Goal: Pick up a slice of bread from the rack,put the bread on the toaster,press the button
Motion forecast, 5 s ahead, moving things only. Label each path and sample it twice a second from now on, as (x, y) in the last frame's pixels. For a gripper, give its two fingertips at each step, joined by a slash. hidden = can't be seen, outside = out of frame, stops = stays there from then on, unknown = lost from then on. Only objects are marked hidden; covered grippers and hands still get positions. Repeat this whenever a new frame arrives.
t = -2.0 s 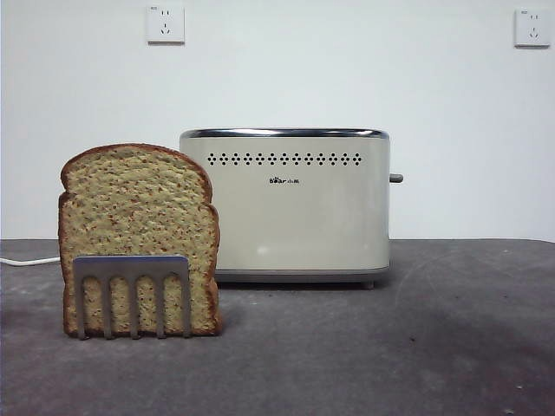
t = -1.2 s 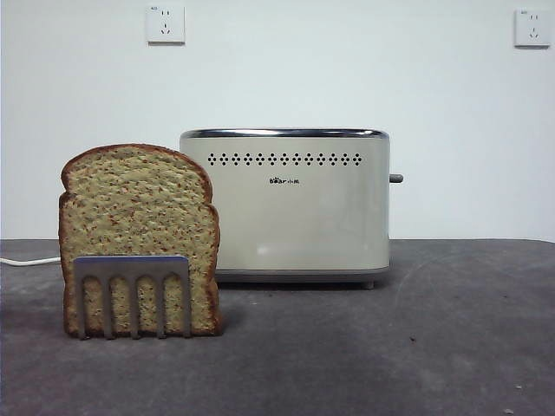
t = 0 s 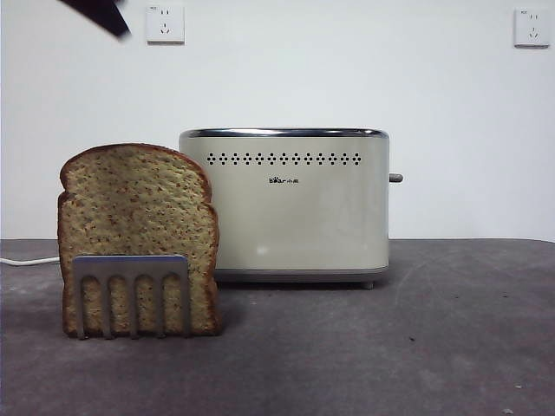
slice of bread: (139, 241) (139, 241) (138, 224) (226, 8) (262, 36) (267, 77) (270, 85) (270, 77) (272, 76) (280, 95) (285, 137)
left gripper: (124, 36)/(130, 0) (133, 204)/(156, 197) (143, 187)/(148, 185) outside outside (268, 54)/(270, 56) (273, 64)/(275, 65) (272, 52)/(274, 53) (273, 53)/(275, 54) (285, 74)/(287, 75) (287, 69)/(269, 61)

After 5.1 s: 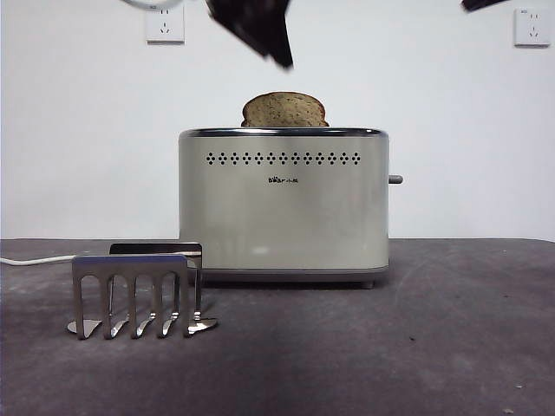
slice of bread: (285, 143) (285, 143) (285, 143) (285, 167) (284, 174) (284, 168) (282, 142) stops
gray toaster lever: (396, 179) (396, 179) (396, 179) (396, 205) (395, 217) (395, 208) (395, 179) stops
right gripper: (465, 8)/(462, 6) (408, 91)/(406, 90) (390, 149)/(387, 149) (389, 194)/(387, 193) (388, 206)/(386, 205) (401, 176)/(399, 175) (449, 46)/(447, 44) outside outside outside outside

